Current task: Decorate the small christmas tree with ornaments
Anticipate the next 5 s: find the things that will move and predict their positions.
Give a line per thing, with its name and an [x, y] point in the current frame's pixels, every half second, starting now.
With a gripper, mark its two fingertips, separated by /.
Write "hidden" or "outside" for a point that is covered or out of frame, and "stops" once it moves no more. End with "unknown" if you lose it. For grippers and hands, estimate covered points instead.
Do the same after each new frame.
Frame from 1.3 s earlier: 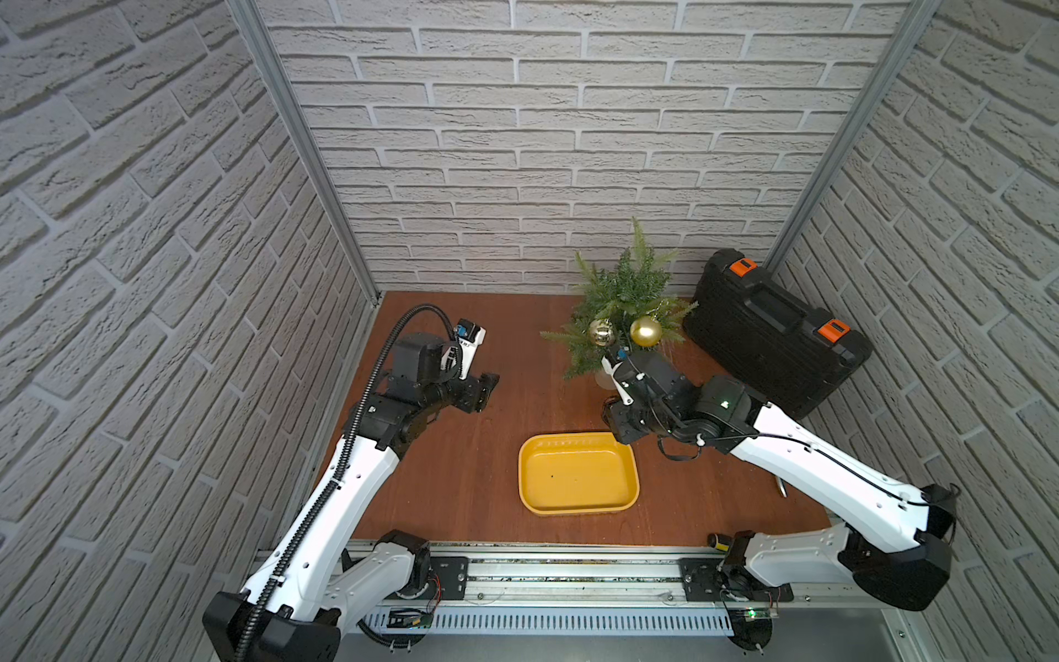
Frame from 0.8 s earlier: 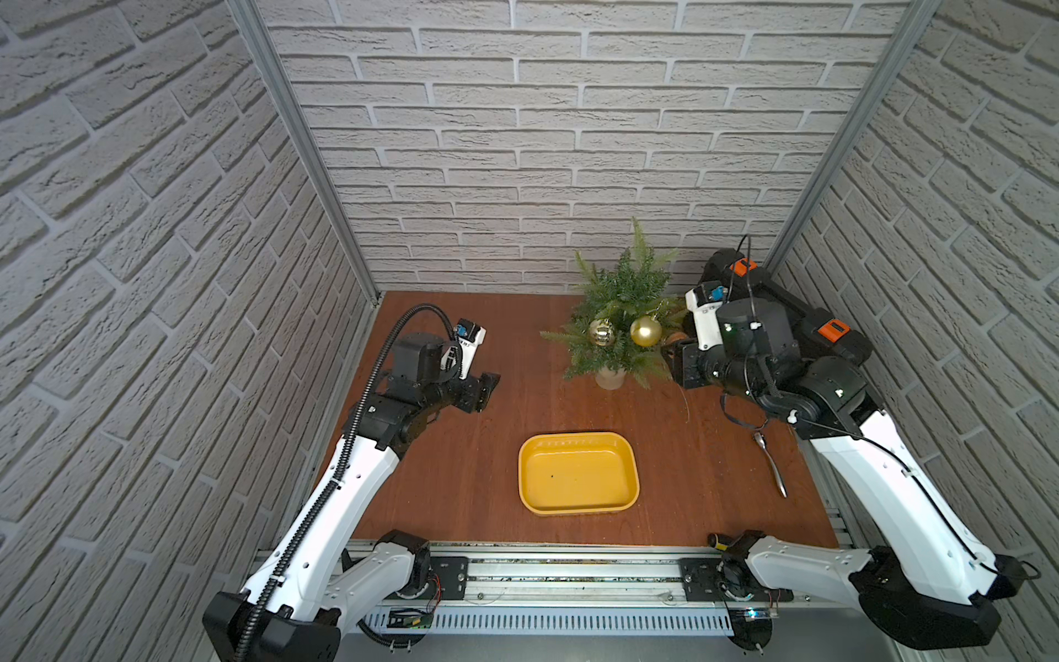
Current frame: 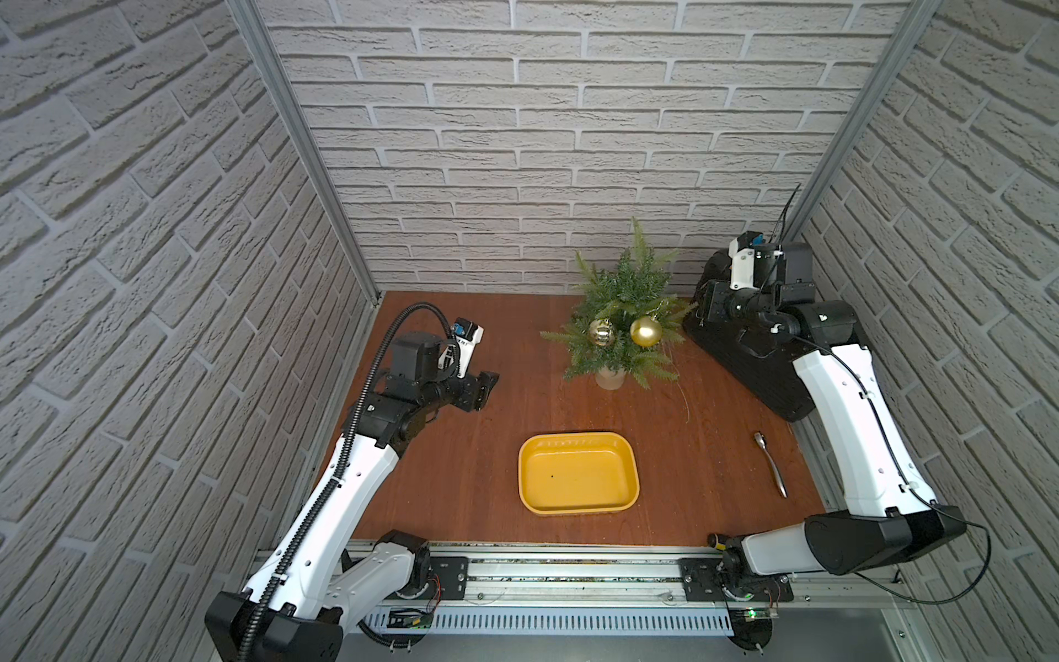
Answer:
left gripper: [498, 376]/[490, 389] [496, 374]/[488, 386] [496, 374]/[488, 386] [496, 374]/[488, 386] [496, 374]/[488, 386] [496, 374]/[488, 386] [496, 374]/[488, 386] [490, 378]/[483, 390] [475, 389]/[471, 401] [460, 391]/[458, 403] [449, 389]/[448, 401]
right gripper: [693, 305]/[695, 293] [698, 296]/[700, 285] [696, 295]/[698, 284] [694, 294]/[696, 284] [692, 293]/[693, 283] [690, 300]/[692, 290] [690, 311]/[691, 299] [690, 342]/[691, 325] [684, 398]/[685, 381] [678, 412]/[678, 394] [665, 410]/[664, 392]

